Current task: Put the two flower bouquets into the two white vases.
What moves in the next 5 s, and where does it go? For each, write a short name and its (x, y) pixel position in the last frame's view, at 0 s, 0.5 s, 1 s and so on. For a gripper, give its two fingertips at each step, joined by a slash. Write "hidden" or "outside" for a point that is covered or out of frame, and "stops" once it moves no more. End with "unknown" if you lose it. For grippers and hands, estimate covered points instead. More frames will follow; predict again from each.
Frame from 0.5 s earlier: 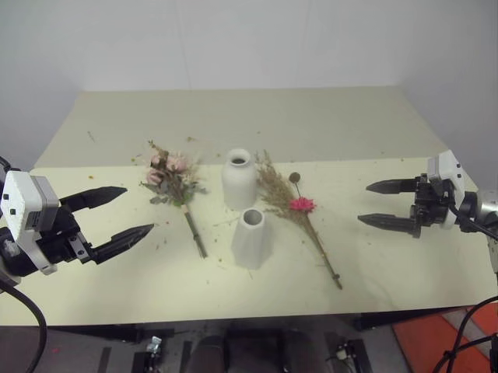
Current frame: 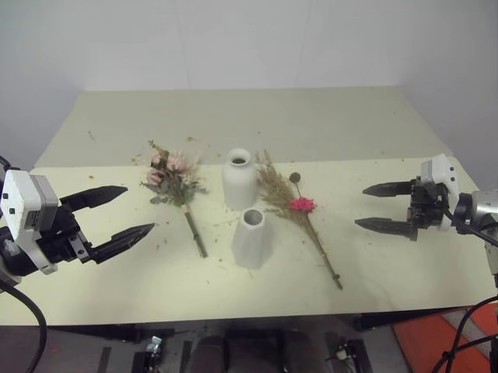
dried grass bouquet with magenta flower: (296, 211) (296, 211) (296, 211) (296, 211) (302, 208) (317, 82) (270, 51) (241, 61) (223, 74) (238, 88) (236, 99)
pink rose bouquet: (176, 187) (176, 187) (176, 187) (176, 187) (176, 187) (171, 188) stops
left gripper: (128, 189)/(154, 225) (135, 184)/(159, 221) (142, 180)/(164, 217) (146, 179)/(167, 216) (144, 181)/(166, 218) (142, 178)/(164, 214) (142, 170)/(165, 205) (140, 171)/(164, 205) (137, 173)/(162, 207) (141, 179)/(166, 212) (153, 197)/(177, 225)
right gripper: (362, 191)/(355, 221) (351, 205)/(341, 232) (340, 220)/(327, 242) (328, 225)/(312, 246) (321, 221)/(317, 228) (320, 134)/(318, 140) (254, 72)/(250, 74) (231, 87)/(227, 89) (219, 106)/(215, 108) (240, 129)/(221, 146) (261, 148)/(251, 183)

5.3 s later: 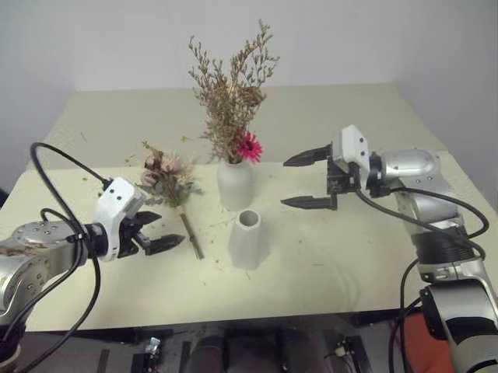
dried grass bouquet with magenta flower: (233, 109) (233, 109) (236, 109) (243, 109) (245, 109) (244, 116) (241, 123) (239, 125) (237, 126) (247, 140) (247, 140)
pink rose bouquet: (171, 188) (171, 188) (174, 187) (111, 90) (174, 69) (246, 72) (276, 76) (285, 87) (290, 102) (327, 165) (319, 167)
left gripper: (162, 216)/(185, 237) (181, 217)/(193, 225) (170, 217)/(175, 229) (127, 140)/(132, 145) (186, 119)/(192, 123) (248, 130)/(253, 133) (268, 147)/(273, 150) (268, 162)/(274, 167) (266, 178)/(273, 183) (246, 183)/(267, 207) (199, 182)/(219, 207)
right gripper: (282, 164)/(280, 201) (291, 162)/(296, 204) (294, 169)/(301, 212) (302, 172)/(309, 213) (305, 174)/(312, 212) (306, 179)/(312, 217) (307, 184)/(314, 222) (309, 185)/(316, 224) stops

